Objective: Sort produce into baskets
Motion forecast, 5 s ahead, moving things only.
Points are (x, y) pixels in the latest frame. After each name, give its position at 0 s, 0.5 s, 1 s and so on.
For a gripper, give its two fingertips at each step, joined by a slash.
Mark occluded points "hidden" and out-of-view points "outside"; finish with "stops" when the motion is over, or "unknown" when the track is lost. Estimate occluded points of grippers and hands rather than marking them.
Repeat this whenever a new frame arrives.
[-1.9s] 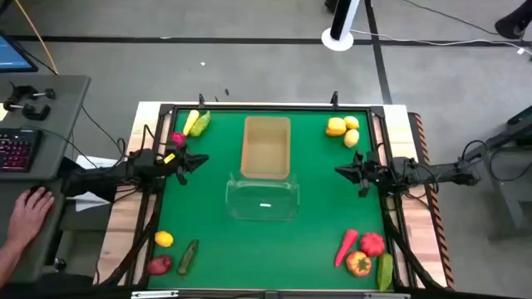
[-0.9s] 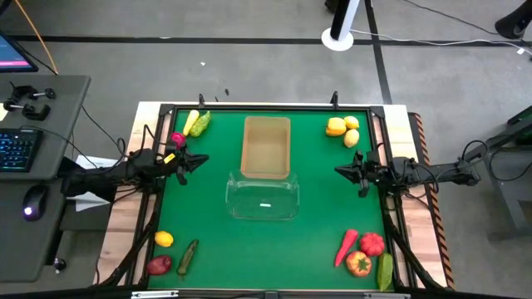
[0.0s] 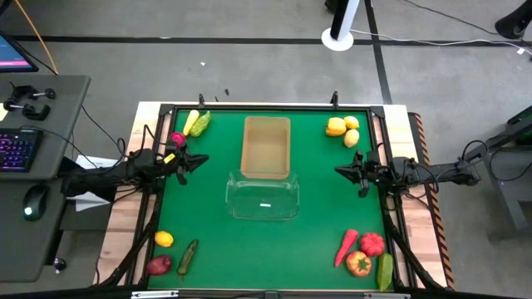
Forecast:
pale yellow potato: (352, 138) (352, 138) (352, 138) (352, 138) (352, 138) (352, 138) (352, 138) (352, 138) (351, 138) (346, 132) (323, 118)
robot's right gripper: (334, 169)/(334, 169) (334, 169)/(334, 169) (334, 169)/(334, 169) (334, 169)/(334, 169) (338, 160)/(338, 160) (353, 131)/(355, 129) (347, 127)/(363, 128) (349, 135)/(364, 137) (344, 138)/(358, 140) (349, 136)/(360, 136) (314, 124)/(321, 123)

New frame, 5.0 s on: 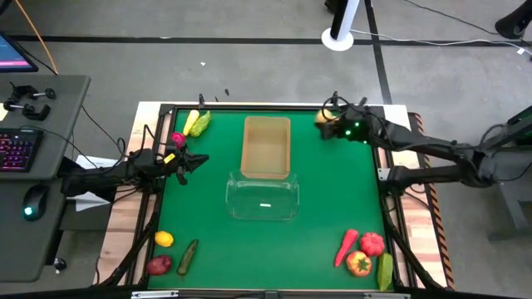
pale yellow potato: (323, 118) (283, 142) (285, 131) (277, 140) (253, 164) stops
robot's right gripper: (314, 124)/(321, 123) (275, 148)/(281, 143) (275, 137)/(283, 133) (272, 140)/(281, 134) (275, 143)/(280, 136) (316, 222)/(328, 214) (337, 231)/(354, 229) (337, 237)/(356, 236) (338, 241)/(357, 240) (339, 242)/(357, 241) (343, 240)/(352, 239)

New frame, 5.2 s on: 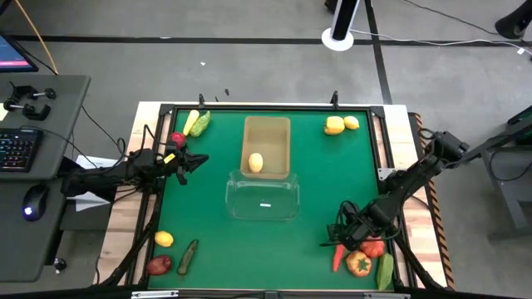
orange carrot: (340, 252) (307, 203) (279, 192) (278, 199) stops
light green bitter gourd: (200, 125) (200, 125) (200, 125) (200, 125) (200, 125) (200, 125) (200, 125) (200, 125) (203, 122) (210, 123) (236, 157)
robot's left gripper: (209, 158)/(209, 158) (209, 158)/(209, 158) (209, 158)/(209, 158) (209, 158)/(209, 158) (208, 155)/(208, 155) (215, 148)/(216, 150) (207, 114)/(219, 121) (197, 121)/(209, 127) (198, 126)/(209, 133) (209, 119)/(215, 122) (233, 161)/(237, 170)
robot's right gripper: (340, 238)/(347, 237) (310, 188)/(314, 184) (275, 184)/(280, 174) (264, 176)/(273, 163) (264, 142)/(274, 134) (280, 125)/(290, 115) (296, 117)/(308, 107) (302, 120)/(314, 109) (302, 122)/(314, 111) (310, 118)/(322, 106) (312, 120)/(322, 110)

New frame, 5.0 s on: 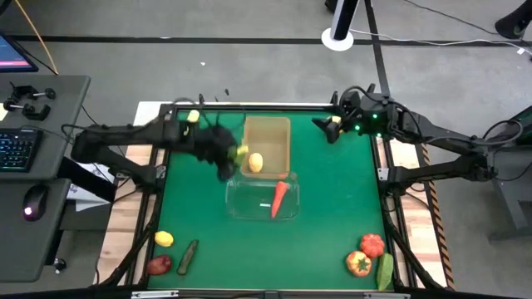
light green bitter gourd: (235, 154) (247, 183) (258, 188) stops
yellow corn cob: (191, 122) (191, 122) (191, 122) (191, 122) (191, 122) (191, 122) (196, 125) (209, 135) (222, 145) (232, 166) hidden
round red fruit: hidden (177, 140) (177, 140) (177, 140) (177, 140) (177, 140) (177, 140) hidden hidden (194, 147) (198, 147)
robot's left gripper: (233, 157)/(237, 165) (246, 176)/(247, 190) (234, 172)/(240, 186) (194, 135)/(207, 143) (187, 117)/(201, 122) (189, 112)/(201, 118) (186, 116)/(197, 122) (193, 117)/(198, 119) (219, 107)/(224, 110) (237, 173)/(240, 181) (259, 186)/(263, 201)
robot's right gripper: (312, 120)/(322, 109) (309, 125)/(319, 116) (308, 126)/(316, 118) (309, 117)/(320, 110) (308, 112)/(321, 104) (300, 119)/(312, 110) (300, 120)/(311, 111) (299, 120)/(311, 111) (311, 112)/(321, 103) (309, 130)/(316, 120) (309, 132)/(317, 123)

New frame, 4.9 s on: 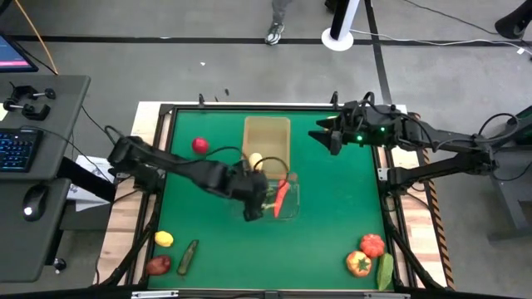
yellow bell pepper: (334, 125) (334, 125) (334, 125) (334, 125) (334, 125) (334, 125) (334, 125) (334, 125) (334, 125) (332, 125) (316, 131)
round red fruit: (199, 145) (190, 155) (188, 152) (193, 152) (194, 150) (191, 152) (198, 154) (199, 154) (198, 153) stops
robot's left gripper: (257, 185)/(261, 199) (249, 147)/(256, 162) (238, 104)/(249, 113) (234, 78)/(246, 84) (219, 61)/(230, 68) (216, 61)/(224, 68) (227, 73)/(232, 82) (239, 82)/(242, 93) (237, 78)/(242, 89) (233, 68)/(240, 80) (244, 76)/(249, 87)
robot's right gripper: (309, 132)/(316, 123) (324, 132)/(338, 126) (328, 122)/(344, 119) (327, 121)/(343, 119) (322, 122)/(337, 119) (321, 114)/(337, 106) (325, 117)/(339, 104) (331, 131)/(336, 115) (333, 134)/(337, 118) (330, 131)/(333, 119) (311, 130)/(315, 120)

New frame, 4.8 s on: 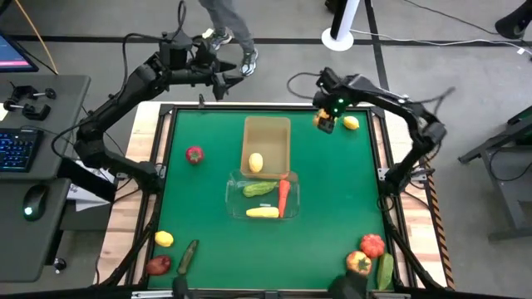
yellow bell pepper: (323, 119) (305, 148) (285, 178) (274, 193) (271, 194) (270, 195) stops
robot's left gripper: (236, 68)/(243, 79) (257, 102)/(261, 111) (234, 116)/(233, 125) (216, 120)/(214, 131) (217, 120)/(215, 131) (217, 120)/(215, 131) (217, 120)/(215, 131) (192, 124)/(204, 133) (183, 151)/(196, 158) (182, 151)/(196, 156) (190, 148)/(201, 152)
robot's right gripper: (320, 126)/(325, 115) (302, 151)/(303, 139) (281, 192)/(283, 179) (270, 203)/(278, 190) (269, 203)/(277, 190) (267, 203)/(276, 191) (266, 202)/(276, 186) (274, 164)/(286, 149) (289, 165)/(299, 146) (292, 169)/(300, 149) (292, 170)/(300, 151)

